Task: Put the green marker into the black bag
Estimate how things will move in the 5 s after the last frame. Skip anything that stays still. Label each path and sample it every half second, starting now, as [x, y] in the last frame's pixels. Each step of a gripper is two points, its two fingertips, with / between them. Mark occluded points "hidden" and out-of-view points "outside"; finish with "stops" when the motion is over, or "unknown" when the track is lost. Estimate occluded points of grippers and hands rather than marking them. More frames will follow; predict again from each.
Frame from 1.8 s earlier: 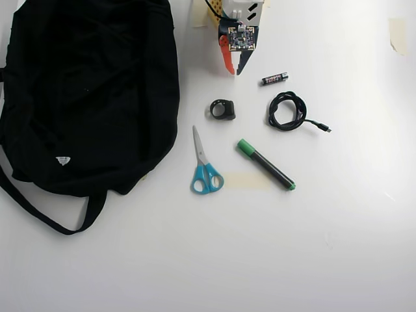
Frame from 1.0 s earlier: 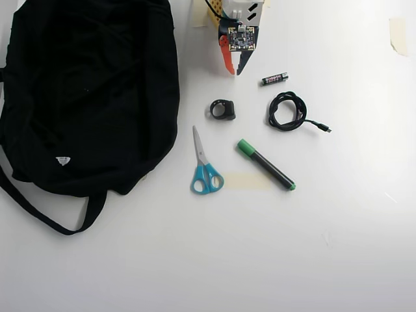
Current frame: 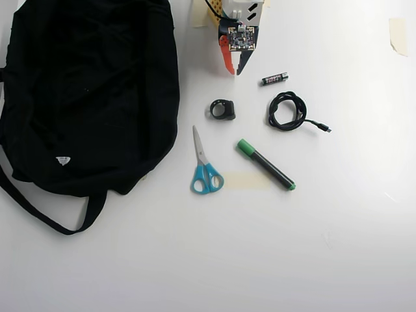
gripper: [238, 74]/[238, 74] [242, 84]/[242, 84] [259, 101]/[259, 101] [270, 135]/[270, 135] [273, 173]/[273, 173] [278, 176]/[278, 175] [289, 175]/[289, 175] [278, 155]/[278, 155] [270, 136]/[270, 136] [267, 127]/[267, 127] [267, 127]/[267, 127]

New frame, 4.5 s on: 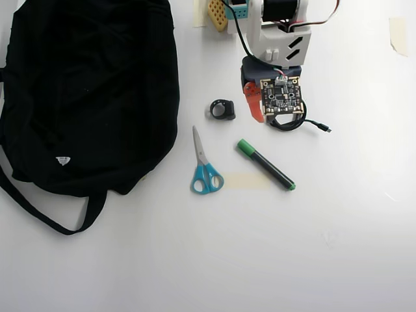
gripper: [267, 127]/[267, 127] [267, 127]/[267, 127] [267, 127]/[267, 127] [265, 126]/[265, 126] [264, 125]/[264, 125] [264, 131]/[260, 137] [266, 140]/[262, 147] [275, 139]/[268, 152] [273, 143]/[262, 164] [272, 143]/[261, 164] [276, 146]/[266, 168]

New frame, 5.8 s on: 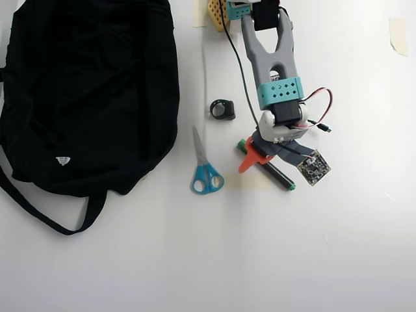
green marker: [266, 164] [266, 164] [266, 164] [266, 164] [266, 164] [266, 164] [269, 162] [272, 159] [276, 159] [285, 158] [289, 157]
gripper: [270, 154]/[259, 175] [269, 152]/[258, 173] [271, 151]/[260, 172] [272, 155]/[262, 175] [272, 154]/[262, 175] [272, 154]/[264, 171] [272, 154]/[266, 166] [272, 154]/[270, 158] [275, 160]/[273, 163] [282, 153]/[280, 156] [289, 152]/[287, 155]

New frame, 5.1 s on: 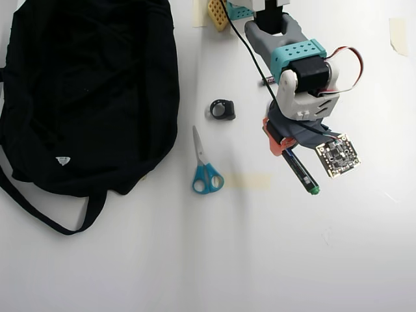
green marker: [290, 157] [294, 151] [288, 131] [270, 105] [238, 91] [194, 73] [132, 35] [94, 19] [95, 50] [95, 63] [95, 63]
gripper: [289, 152]/[287, 155] [296, 150]/[293, 153] [291, 131]/[288, 134] [276, 104]/[273, 107] [253, 89]/[249, 92] [207, 83]/[203, 84] [153, 51]/[148, 49] [92, 30]/[89, 27] [98, 41]/[88, 31] [157, 82]/[157, 82] [259, 80]/[259, 80]

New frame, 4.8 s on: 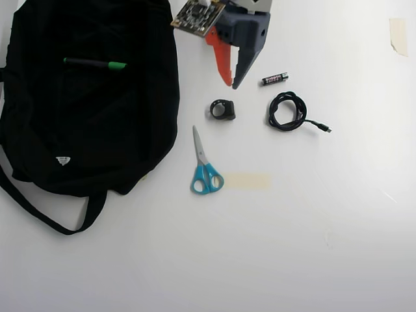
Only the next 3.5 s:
gripper: [235, 93]/[235, 93] [266, 67]/[266, 68] [259, 65]/[259, 65] [256, 69]/[256, 69] [251, 71]/[250, 71] [246, 74]/[246, 74] stops

